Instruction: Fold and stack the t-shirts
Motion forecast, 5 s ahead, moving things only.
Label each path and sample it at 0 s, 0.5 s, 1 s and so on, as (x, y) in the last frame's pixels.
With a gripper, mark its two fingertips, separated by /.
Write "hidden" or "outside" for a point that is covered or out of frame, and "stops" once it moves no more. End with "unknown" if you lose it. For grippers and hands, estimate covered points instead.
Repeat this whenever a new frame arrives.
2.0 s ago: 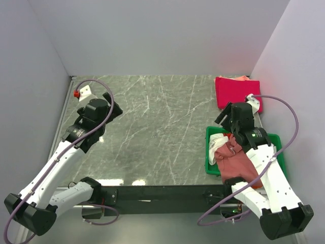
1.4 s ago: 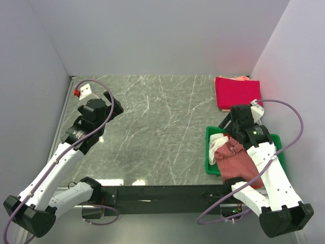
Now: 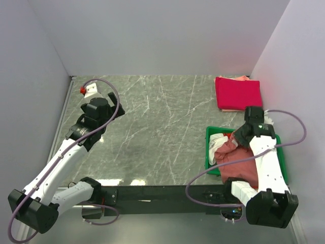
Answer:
salmon pink t-shirt: (241, 162) (221, 139) (201, 115) (171, 99) (151, 97) (157, 109) (163, 121) (167, 128) stops
robot's left gripper: (103, 112)/(120, 105) (101, 106)/(118, 99) (98, 97)/(116, 90) (94, 96)/(113, 89) (95, 97)/(113, 90) (107, 113)/(123, 107) (108, 128)/(120, 123) (111, 132)/(120, 128) (113, 130)/(120, 127) (118, 127)/(121, 125) (122, 125)/(122, 125)
robot's right gripper: (238, 139)/(238, 139) (253, 92)/(253, 92) (211, 58)/(211, 58) (161, 49)/(161, 49) (167, 66)/(167, 66) (189, 107)/(199, 111) (163, 126)/(173, 127) (150, 127)/(160, 128) (142, 134)/(151, 134) (143, 136)/(152, 135) (143, 138)/(151, 137)

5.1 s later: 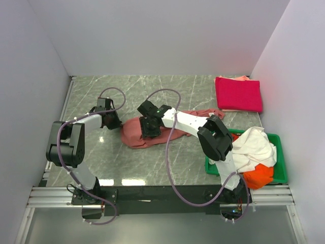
salmon pink t-shirt: (167, 128) (163, 124) (150, 106) (146, 103) (149, 115) (149, 120) (149, 120) (149, 120) (149, 120) (145, 121) (135, 122)
robot's left gripper: (122, 125)/(122, 125) (114, 118)/(114, 118) (87, 72)/(87, 72) (55, 58)/(55, 58) (92, 76)/(94, 73) (98, 106)/(104, 101) (103, 134)/(109, 131) (109, 141)/(114, 138) (110, 140)/(114, 138) (100, 131)/(100, 131) (90, 124)/(90, 124)
robot's right gripper: (144, 139)/(151, 138) (150, 132)/(150, 132) (192, 79)/(192, 79) (230, 76)/(230, 76) (205, 92)/(205, 92) (196, 107)/(196, 107) (191, 110)/(191, 110) (190, 113)/(190, 113) (189, 114)/(189, 114) (175, 124)/(175, 124) (173, 141)/(173, 141)

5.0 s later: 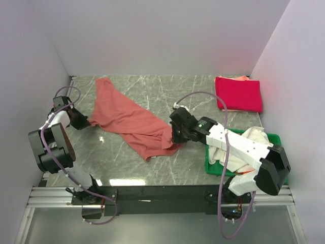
salmon pink t-shirt: (135, 123) (136, 122) (136, 124) (136, 125) (136, 125) (136, 125) (140, 121) (146, 101) (148, 72) (145, 90) (147, 95)
robot's left gripper: (90, 124)/(90, 124) (83, 115)/(83, 115) (81, 112)/(81, 112) (83, 114)/(83, 114) (83, 114)/(83, 114) (83, 115)/(83, 115) (90, 112)/(90, 112) (83, 59)/(83, 59) (52, 39)/(52, 39) (43, 28)/(43, 28) (73, 43)/(73, 43)
robot's right gripper: (173, 140)/(173, 140) (200, 112)/(200, 112) (193, 148)/(199, 149) (182, 149)/(189, 150) (182, 158)/(188, 159) (183, 160)/(185, 160) (186, 130)/(186, 130) (204, 61)/(204, 61) (238, 34)/(238, 34) (266, 22)/(266, 22) (222, 34)/(222, 34)

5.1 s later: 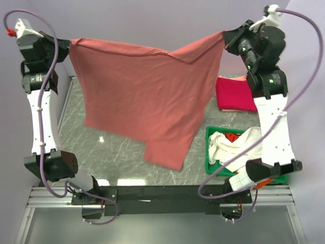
salmon pink t-shirt: (148, 95) (150, 88) (146, 93) (146, 118) (146, 132) (143, 141) (143, 142) (142, 139) (143, 131) (146, 124) (146, 124)
robot's left gripper: (68, 41)/(68, 41) (53, 29)/(53, 29) (14, 51)/(14, 51) (27, 55)/(27, 55) (86, 89)/(93, 84) (95, 98)/(107, 89) (98, 118)/(109, 109) (98, 117)/(109, 108) (103, 104)/(113, 96) (109, 95)/(118, 88) (107, 92)/(117, 84)
robot's right gripper: (226, 32)/(226, 32) (238, 31)/(238, 31) (276, 42)/(276, 42) (259, 39)/(259, 39) (193, 53)/(197, 54) (184, 86)/(196, 90) (173, 108)/(185, 110) (172, 114)/(183, 116) (175, 105)/(185, 109) (182, 97)/(192, 101) (183, 94)/(193, 98)

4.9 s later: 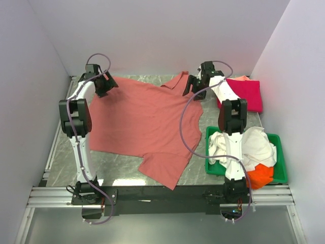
salmon pink t-shirt: (146, 124) (146, 124) (146, 124) (148, 118) stops
robot's left gripper: (108, 94)/(118, 86) (108, 102)/(118, 94) (109, 103)/(118, 95) (113, 95)/(122, 88) (113, 95)/(123, 87) (83, 114)/(92, 105) (81, 127)/(86, 122) (81, 132)/(86, 127) (82, 130)/(85, 128) (82, 131)/(86, 128) (84, 130)/(84, 130)
robot's right gripper: (183, 96)/(193, 99) (177, 104)/(187, 107) (178, 107)/(189, 111) (181, 100)/(190, 105) (184, 98)/(193, 103) (185, 96)/(195, 101) (186, 93)/(196, 98) (183, 96)/(193, 100) (182, 97)/(193, 101) (172, 116)/(184, 116) (169, 145)/(182, 143)

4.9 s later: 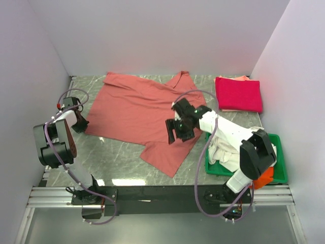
salmon pink t-shirt: (149, 116) (149, 116) (149, 116) (149, 116) (149, 116) (150, 119) (148, 121) (149, 120) (150, 114) (150, 108) (150, 106)
robot's left gripper: (84, 130)/(84, 130) (85, 130)/(85, 130) (86, 129)/(86, 129) (87, 129)/(87, 129) (87, 130)/(87, 130) (84, 134)/(84, 134) (80, 137)/(80, 137) (83, 135)/(83, 135) (92, 114)/(92, 114) (95, 104)/(95, 104) (96, 101)/(96, 101)
robot's right gripper: (170, 143)/(182, 141) (168, 165)/(180, 163) (166, 174)/(175, 172) (167, 177)/(174, 176) (171, 178)/(171, 178) (173, 183)/(173, 183) (175, 184)/(175, 184) (178, 163)/(178, 163) (184, 132)/(184, 132) (190, 113)/(190, 113) (193, 110)/(193, 110)

